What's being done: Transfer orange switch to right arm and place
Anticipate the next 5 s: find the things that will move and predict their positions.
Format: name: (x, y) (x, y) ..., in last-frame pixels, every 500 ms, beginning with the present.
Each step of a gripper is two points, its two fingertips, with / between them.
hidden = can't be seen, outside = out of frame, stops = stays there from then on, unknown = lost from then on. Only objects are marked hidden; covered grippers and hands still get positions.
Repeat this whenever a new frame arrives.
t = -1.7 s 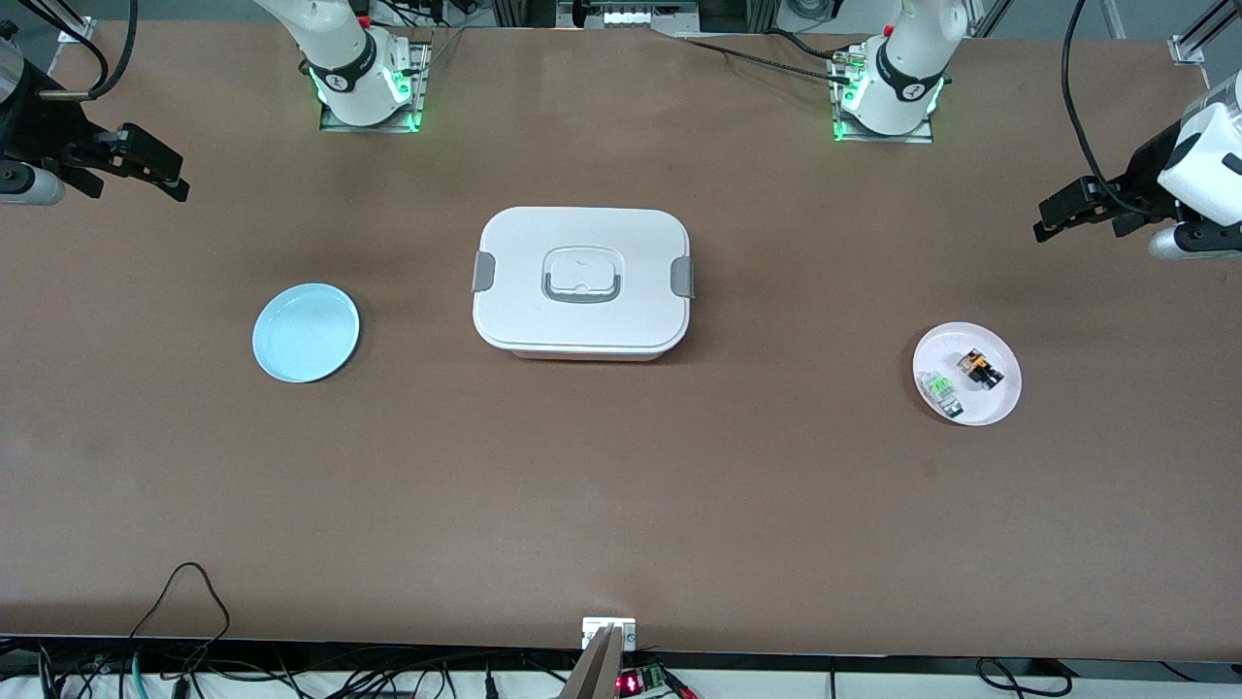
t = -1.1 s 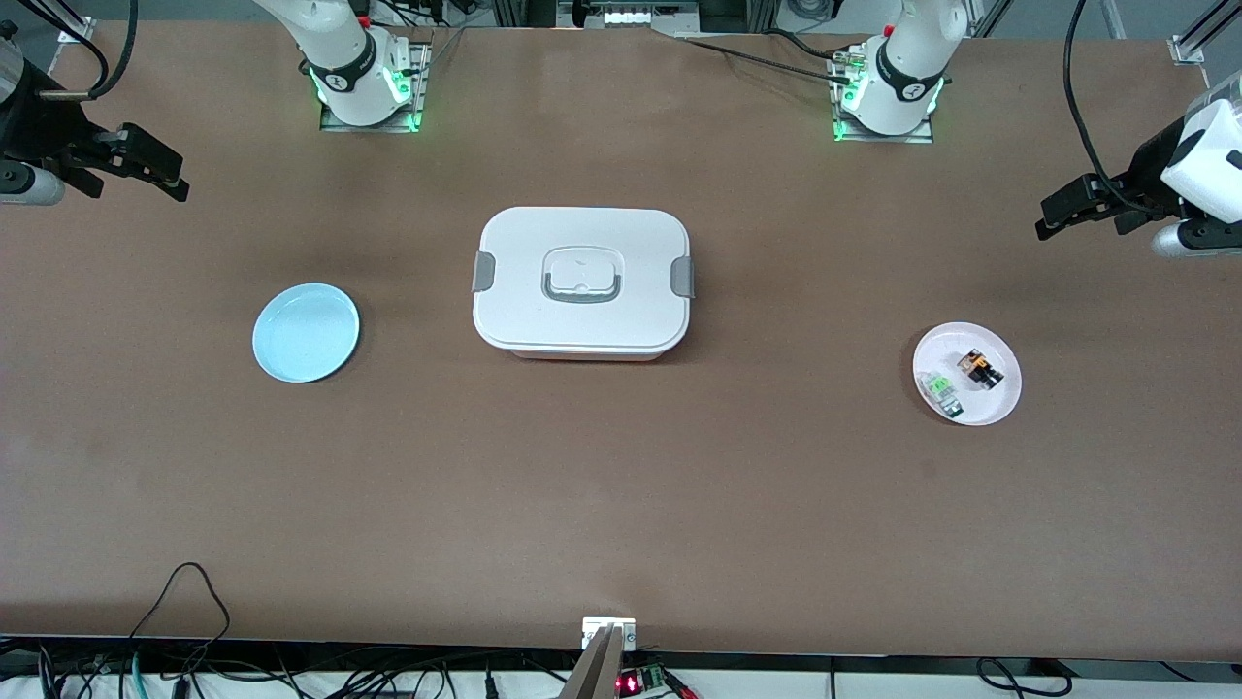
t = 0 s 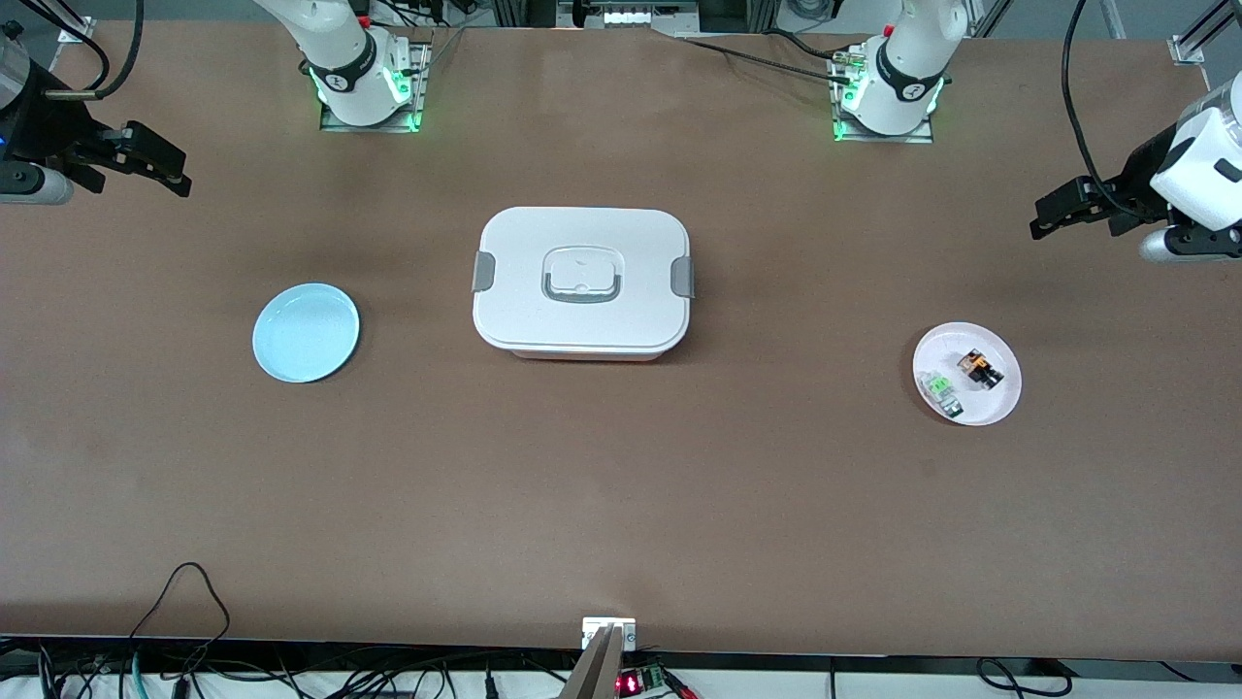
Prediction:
robot's left gripper: (1036, 231)/(1109, 229) (1019, 244)/(1089, 248) (1006, 287)/(1068, 308) (1008, 312)/(1057, 346) (987, 337)/(1027, 376) (975, 348)/(1013, 387) (966, 344)/(1002, 382) (964, 345)/(1001, 382) (963, 348)/(1000, 382) (964, 353)/(994, 380) (976, 350)/(1006, 378)
robot's right gripper: (104, 186)/(184, 190) (110, 190)/(189, 194) (108, 187)/(187, 191) (108, 187)/(187, 192) (118, 197)/(195, 201) (133, 217)/(207, 222) (140, 225)/(213, 230) (143, 228)/(216, 233) (145, 230)/(217, 235) (145, 230)/(217, 235) (160, 231)/(230, 234)

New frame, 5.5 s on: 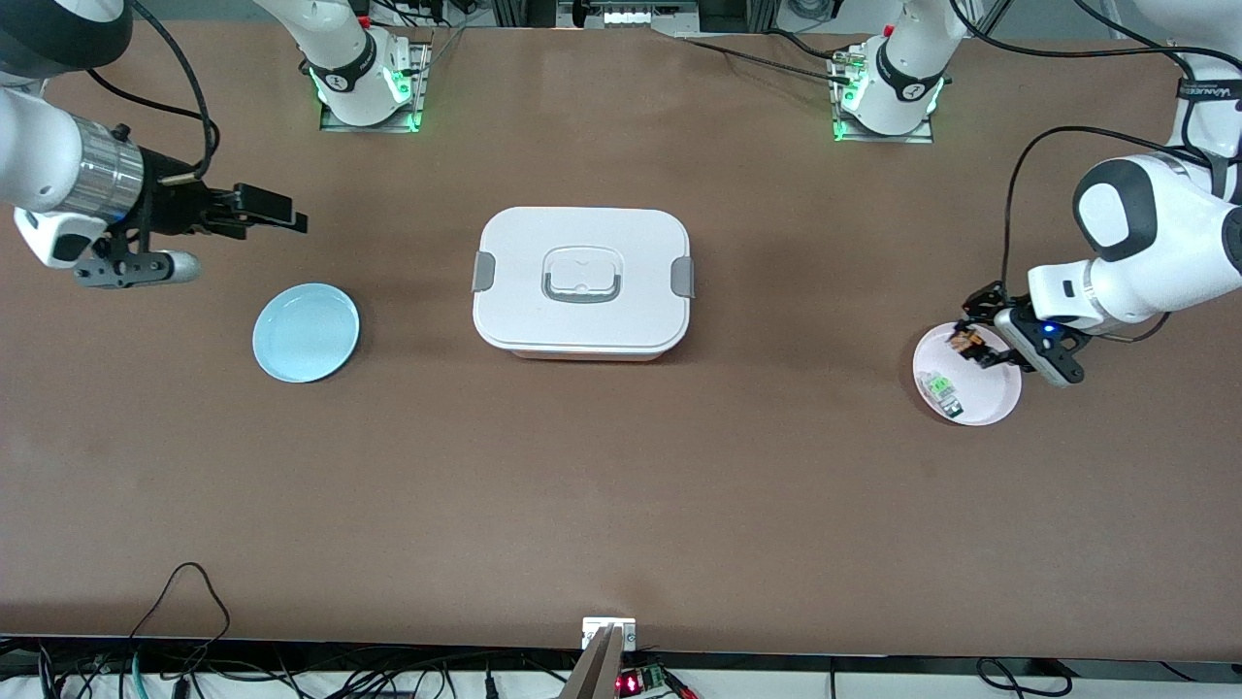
orange and black switch: (972, 348) (863, 322) (768, 288) (700, 241) (665, 218) (644, 205) stops
robot's left gripper: (957, 329)/(987, 360) (846, 305)/(867, 344) (751, 264)/(767, 311) (689, 214)/(703, 266) (630, 178)/(650, 230) (628, 177)/(649, 228) (641, 187)/(661, 236) (634, 169)/(652, 219) (635, 168)/(654, 218) (640, 172)/(658, 222) (644, 174)/(662, 223)
robot's right gripper: (247, 232)/(304, 226) (348, 252)/(396, 242) (441, 257)/(487, 251) (520, 249)/(565, 247) (576, 239)/(622, 239) (587, 214)/(637, 207) (598, 204)/(646, 195) (612, 213)/(660, 203) (610, 218)/(658, 206) (622, 205)/(660, 195) (635, 194)/(659, 188)

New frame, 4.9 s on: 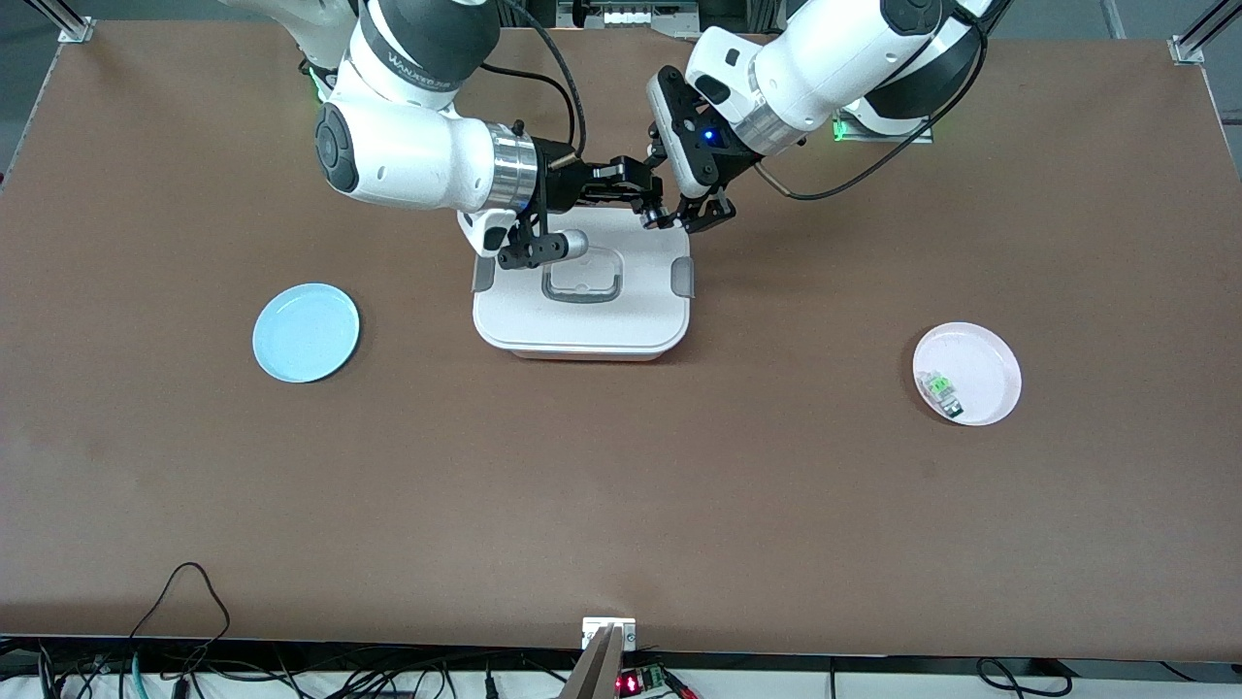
orange and black switch: (648, 200) (648, 200) (648, 198) (617, 212) (553, 238) (428, 281) (344, 307) (315, 332) stops
robot's left gripper: (644, 174)/(662, 224) (644, 173)/(662, 223) (647, 155)/(673, 221) (699, 185)/(731, 250) (818, 247)/(864, 306) (909, 280)/(967, 330) (1003, 264)/(1075, 304) (1066, 236)/(1142, 262) (1070, 207)/(1154, 216) (1084, 200)/(1171, 207) (1084, 199)/(1171, 206)
robot's right gripper: (635, 195)/(659, 188) (635, 194)/(659, 187) (636, 190)/(660, 183) (627, 195)/(652, 188) (532, 235)/(557, 227) (413, 274)/(440, 267) (314, 302)/(342, 296) (292, 332)/(318, 326) (290, 343)/(314, 338) (292, 342)/(316, 337) (281, 342)/(318, 335)

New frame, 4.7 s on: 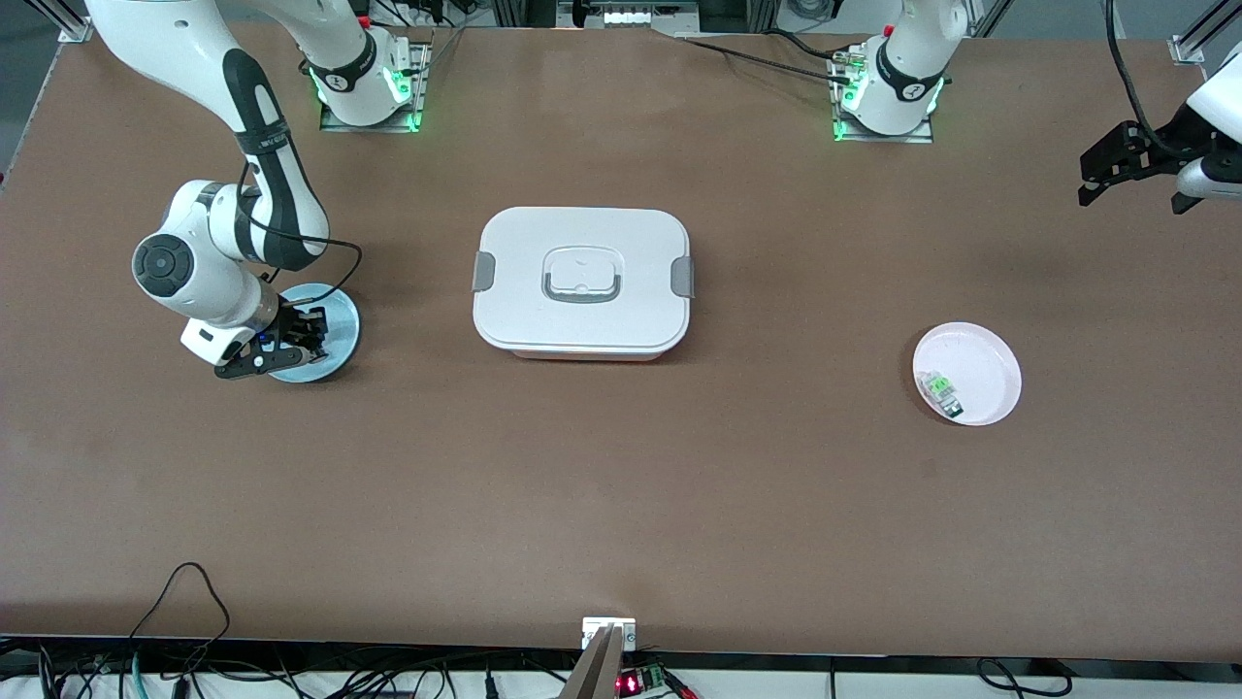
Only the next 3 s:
robot's right gripper: (292, 341)/(317, 336) (276, 343)/(320, 335) (264, 345)/(316, 334) (227, 334)/(283, 321) (177, 283)/(242, 273) (139, 220)/(212, 212) (99, 218)/(178, 213)

